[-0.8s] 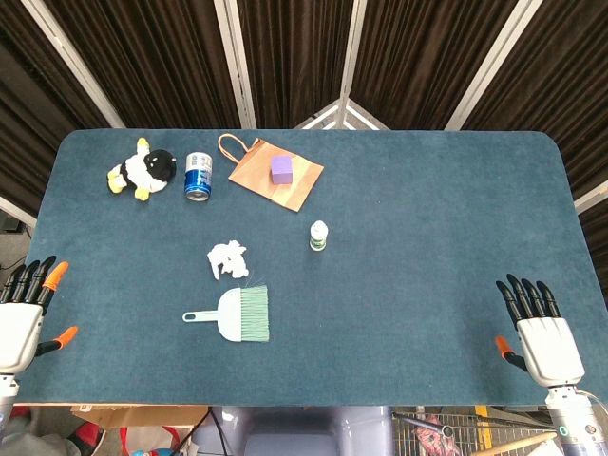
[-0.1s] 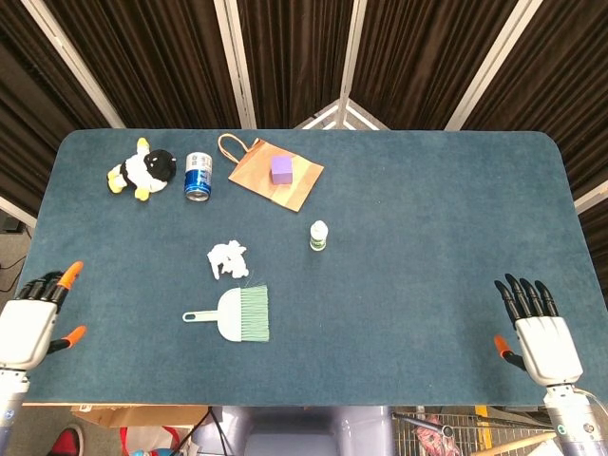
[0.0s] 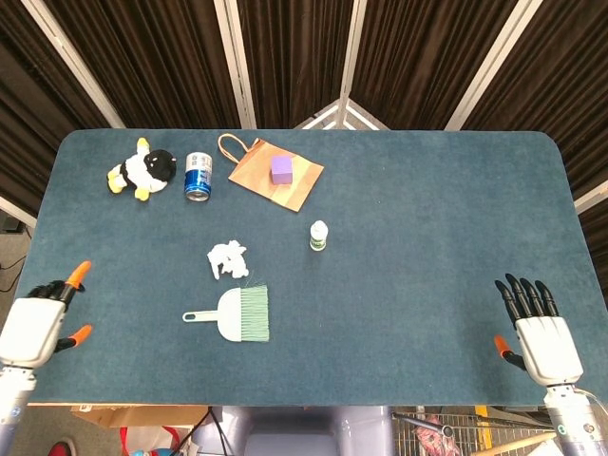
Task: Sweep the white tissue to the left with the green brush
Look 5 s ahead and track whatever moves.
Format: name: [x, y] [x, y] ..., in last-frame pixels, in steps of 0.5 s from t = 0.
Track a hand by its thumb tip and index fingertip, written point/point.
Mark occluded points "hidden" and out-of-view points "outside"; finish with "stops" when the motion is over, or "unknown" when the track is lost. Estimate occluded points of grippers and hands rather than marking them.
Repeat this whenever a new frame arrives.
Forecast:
green hand brush: [236, 314] [236, 314] [236, 314] [236, 314] [236, 315] [253, 290] [257, 267] [207, 252] [166, 227] [176, 244] [132, 250]
crumpled white tissue: [228, 259] [228, 259] [228, 259] [228, 259] [228, 259] [228, 259] [228, 259] hidden [167, 247] [167, 247] [153, 244]
left robot hand: [90, 327]/[89, 262] [155, 327]/[157, 304] [200, 324]/[204, 306] [202, 324]/[206, 308] [202, 320]/[205, 306] [218, 293]/[220, 279] [226, 268]/[229, 253] [179, 254]/[181, 241] [131, 236]/[131, 222] [141, 251]/[141, 237] [98, 259]/[97, 245]

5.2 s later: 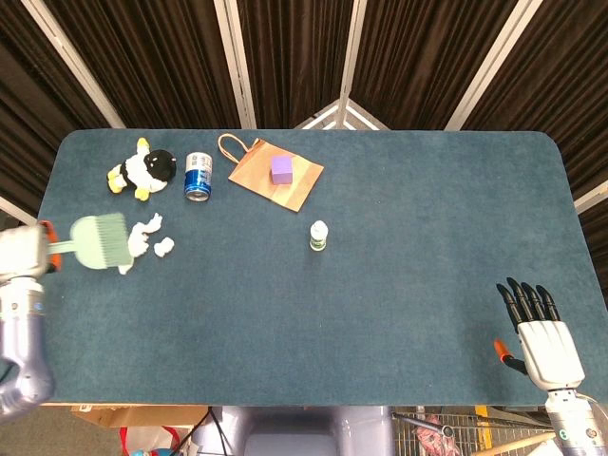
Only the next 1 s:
green hand brush: [92, 242] [121, 247] [170, 282]
left robot hand: [57, 255]/[55, 240] [84, 261]/[83, 245] [127, 297]/[129, 260]

